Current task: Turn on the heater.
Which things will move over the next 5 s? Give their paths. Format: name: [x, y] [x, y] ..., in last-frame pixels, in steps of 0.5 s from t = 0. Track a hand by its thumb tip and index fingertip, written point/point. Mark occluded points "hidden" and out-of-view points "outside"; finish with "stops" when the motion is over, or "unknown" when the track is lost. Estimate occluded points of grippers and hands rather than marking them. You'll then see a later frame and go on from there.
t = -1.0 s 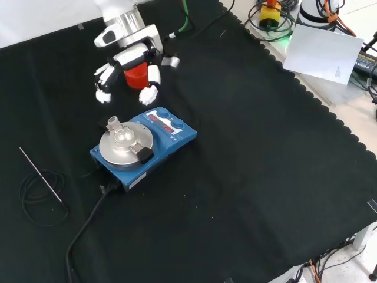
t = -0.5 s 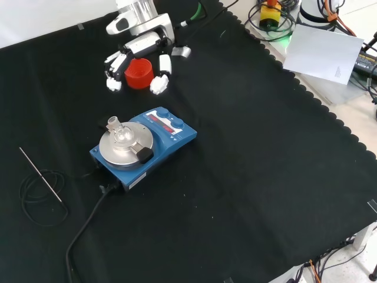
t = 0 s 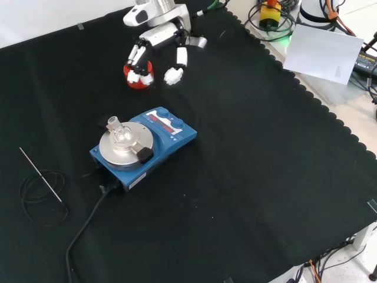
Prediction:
white robot hand: [171, 80]/[133, 79] [187, 77]/[151, 82] [194, 79]/[161, 91] [197, 80]/[167, 97] [198, 81]/[172, 101] [200, 83]/[177, 106] [202, 87]/[180, 112] [202, 90]/[181, 116] [202, 92]/[180, 118] stops

